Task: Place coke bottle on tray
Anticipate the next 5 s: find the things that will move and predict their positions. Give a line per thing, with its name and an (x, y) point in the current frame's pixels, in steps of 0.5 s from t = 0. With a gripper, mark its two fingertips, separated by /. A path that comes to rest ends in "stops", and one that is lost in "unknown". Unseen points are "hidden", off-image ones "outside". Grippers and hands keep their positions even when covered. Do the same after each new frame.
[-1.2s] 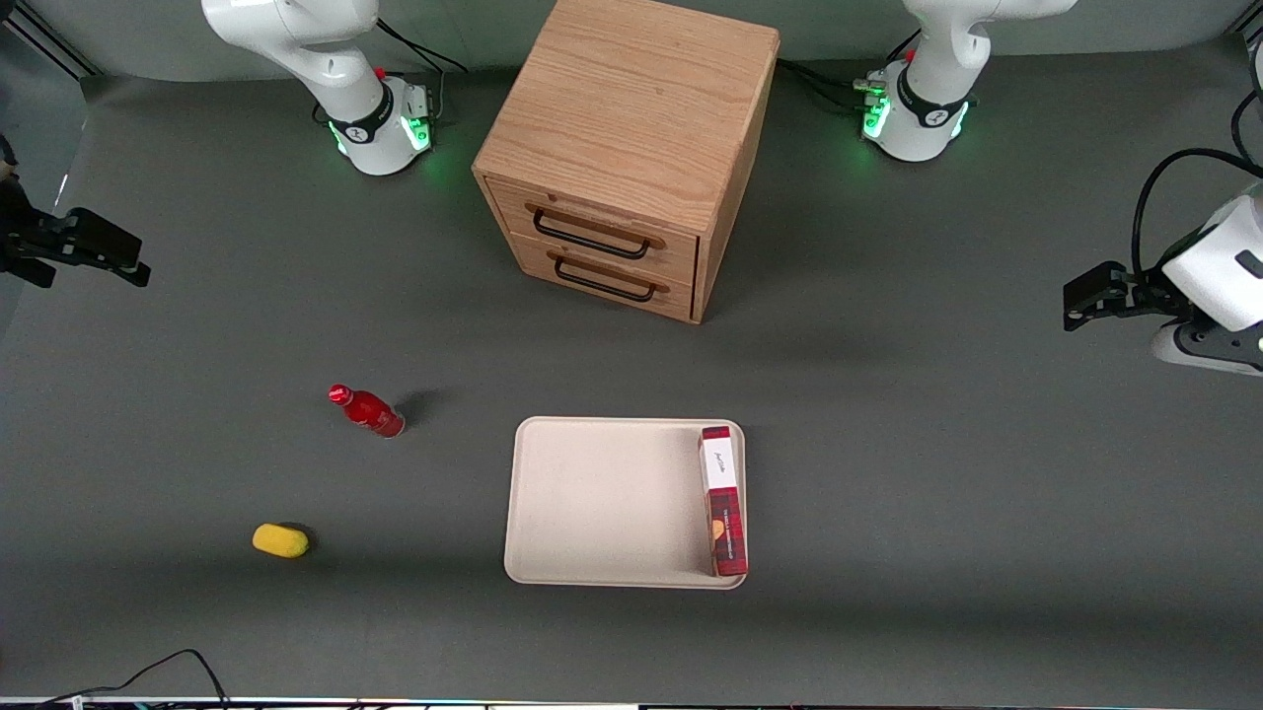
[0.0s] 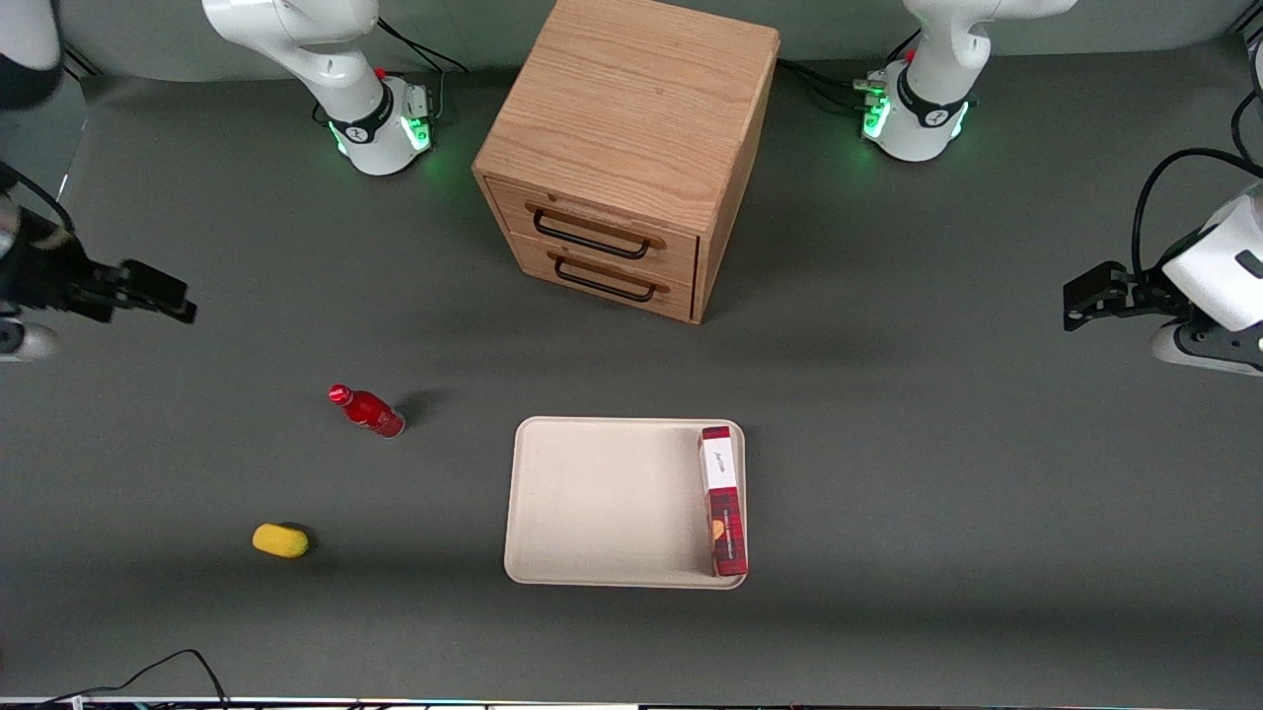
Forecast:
red coke bottle: (367, 410) (367, 410) (367, 410) (367, 410) (367, 410) (361, 403) (345, 386) (254, 333) (253, 366) (380, 439) (470, 493)
gripper: (120, 318)/(195, 319) (249, 379)/(312, 379) (299, 398)/(356, 397) (311, 404)/(364, 403) (320, 403)/(368, 402) (337, 406)/(355, 405) (308, 383)/(328, 382) (194, 322)/(220, 322) (187, 363)/(212, 363) (332, 442)/(356, 443) (443, 489)/(465, 490)

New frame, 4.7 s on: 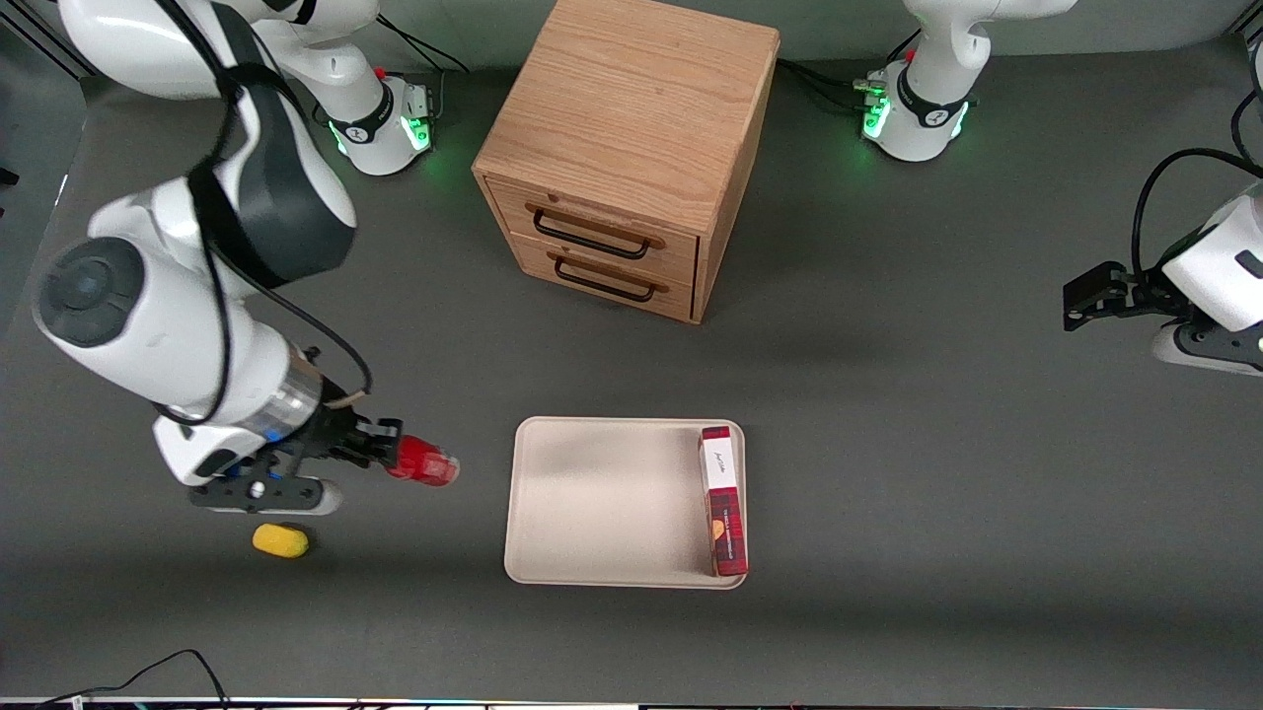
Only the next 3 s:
red coke bottle: (414, 460) (499, 511) (527, 540) stops
gripper: (372, 461)/(396, 461) (468, 507)/(490, 507) (499, 533)/(519, 533) (501, 535)/(521, 535) (480, 534)/(539, 536) (445, 516)/(511, 520) (303, 441)/(375, 445)

